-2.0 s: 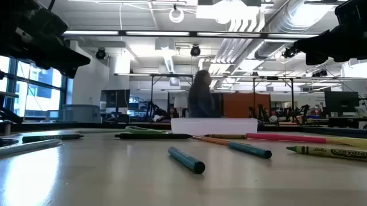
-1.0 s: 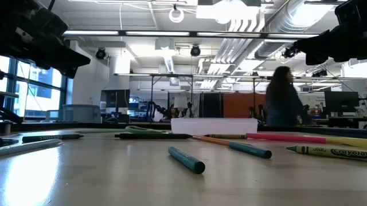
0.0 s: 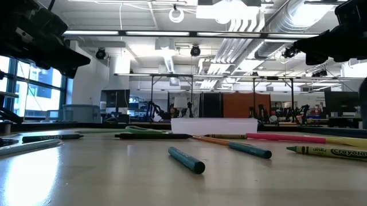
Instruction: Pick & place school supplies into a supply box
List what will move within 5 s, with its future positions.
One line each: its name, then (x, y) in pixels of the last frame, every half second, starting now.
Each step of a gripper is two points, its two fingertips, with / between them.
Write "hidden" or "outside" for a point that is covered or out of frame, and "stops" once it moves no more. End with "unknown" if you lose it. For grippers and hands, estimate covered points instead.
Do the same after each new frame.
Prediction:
robot's left gripper: (89, 62)/(88, 61) (89, 62)/(88, 61) (89, 62)/(88, 61) (89, 62)/(88, 61) (89, 62)/(88, 61) (93, 63)/(91, 62) (89, 62)/(88, 60) (90, 62)/(89, 61) (101, 71)/(102, 66) (115, 68)/(121, 63) (118, 108)/(126, 106)
robot's right gripper: (295, 45)/(295, 45) (295, 45)/(295, 45) (295, 45)/(295, 45) (295, 45)/(295, 45) (295, 45)/(295, 45) (295, 45)/(295, 45) (295, 45)/(295, 45) (295, 45)/(295, 45) (295, 45)/(295, 45) (295, 45)/(295, 45) (299, 29)/(299, 29)

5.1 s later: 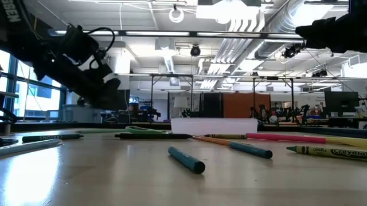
light green pen: (101, 131) (101, 131) (101, 131) (102, 131) (109, 126) (144, 115) (192, 106) (200, 105) hidden hidden hidden
robot's left gripper: (120, 111)/(127, 110) (117, 133)/(125, 134) (116, 141)/(123, 141) (117, 141)/(119, 141) (126, 134)/(126, 134) (164, 101)/(165, 100) (219, 93)/(220, 93) (233, 117)/(234, 117) (231, 115)/(235, 115) (227, 54)/(231, 54) (197, 39)/(201, 40)
robot's right gripper: (297, 31)/(297, 31) (296, 37)/(296, 37) (295, 39)/(295, 39) (295, 39)/(295, 39) (295, 39)/(295, 39) (295, 38)/(295, 38) (295, 37)/(295, 37) (295, 42)/(295, 42) (295, 25)/(295, 25) (298, 1)/(298, 1) (294, 4)/(294, 4)

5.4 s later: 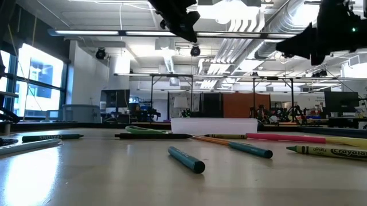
yellow marker: (342, 141) (342, 141) (342, 141) (342, 141) (342, 141) (339, 139) (332, 138) (331, 138) (333, 138) (321, 128) (278, 107)
robot's left gripper: (192, 40)/(196, 40) (191, 38)/(196, 39) (191, 39)/(195, 40) (191, 39)/(196, 39) (191, 39)/(196, 40) (191, 39)/(196, 39) (191, 39)/(196, 40) (191, 39)/(196, 40) (191, 39)/(196, 39) (190, 37)/(195, 38) (184, 10)/(189, 11)
robot's right gripper: (275, 45)/(275, 46) (272, 83)/(274, 87) (303, 115)/(306, 120) (314, 134)/(318, 136) (311, 146)/(314, 145) (301, 140)/(301, 140) (295, 140)/(299, 138) (297, 142)/(301, 141) (296, 141)/(300, 141) (289, 136)/(290, 136) (237, 95)/(237, 95)

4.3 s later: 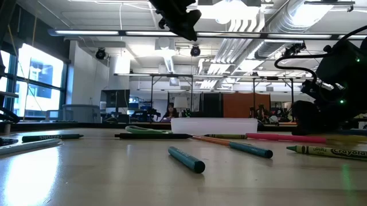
yellow marker: (336, 138) (299, 113) (238, 104) (215, 124) (211, 132) stops
pink marker: (286, 138) (286, 138) (286, 138) (286, 138) (286, 138) (286, 138) (286, 138) (286, 138) (285, 138) (278, 135) (245, 72)
robot's left gripper: (191, 39)/(196, 39) (184, 21)/(189, 22) (183, 6)/(188, 7) (178, 17)/(182, 18) (175, 18)/(179, 19) (175, 16)/(179, 17) (177, 16)/(181, 16) (177, 16)/(181, 16) (177, 16)/(181, 16) (178, 15)/(182, 15) (180, 12)/(184, 12)
robot's right gripper: (295, 139)/(296, 139) (262, 114)/(262, 114) (201, 95)/(201, 95) (184, 124)/(184, 124) (188, 106)/(190, 105) (243, 96)/(243, 97) (275, 109)/(275, 109) (280, 137)/(281, 136) (284, 151)/(286, 150) (276, 134)/(276, 134) (241, 74)/(241, 74)

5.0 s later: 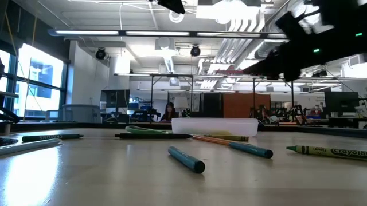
yellow marker: (211, 133) (211, 133) (206, 132) (201, 132) stops
pink marker: (245, 72) (220, 124) hidden hidden hidden hidden hidden hidden hidden hidden hidden
translucent plastic supply box: (214, 127) (214, 127) (208, 127) (202, 126) stops
robot's right gripper: (241, 74)/(241, 74) (211, 120)/(211, 120) (202, 119)/(203, 118) (225, 87)/(225, 87) (342, 90)/(339, 96) outside outside outside (336, 157)/(336, 157) (307, 151)/(303, 149) (310, 152)/(305, 150)

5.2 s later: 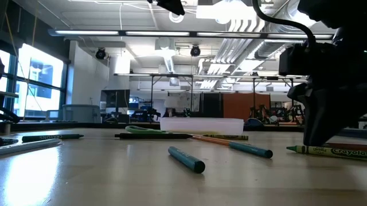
orange pencil: (347, 147) (345, 145) (287, 131) (229, 117) hidden hidden hidden hidden hidden hidden hidden
robot's left gripper: (179, 14)/(184, 14) (178, 13)/(183, 13) (171, 13)/(176, 15) (155, 8)/(160, 12) (153, 13)/(158, 17) (153, 14)/(157, 17) (154, 15)/(158, 18) (154, 16)/(159, 19) (155, 17)/(160, 19) (159, 18)/(164, 20) (160, 18)/(165, 20)
robot's right gripper: (311, 152)/(308, 151) (300, 148)/(300, 148) (228, 97)/(228, 97) (179, 95)/(179, 95) (170, 110)/(170, 109) (172, 104)/(171, 100) (208, 88)/(207, 87) (261, 80)/(259, 80) (273, 81)/(274, 83) (296, 116)/(296, 114) (306, 140)/(306, 138)

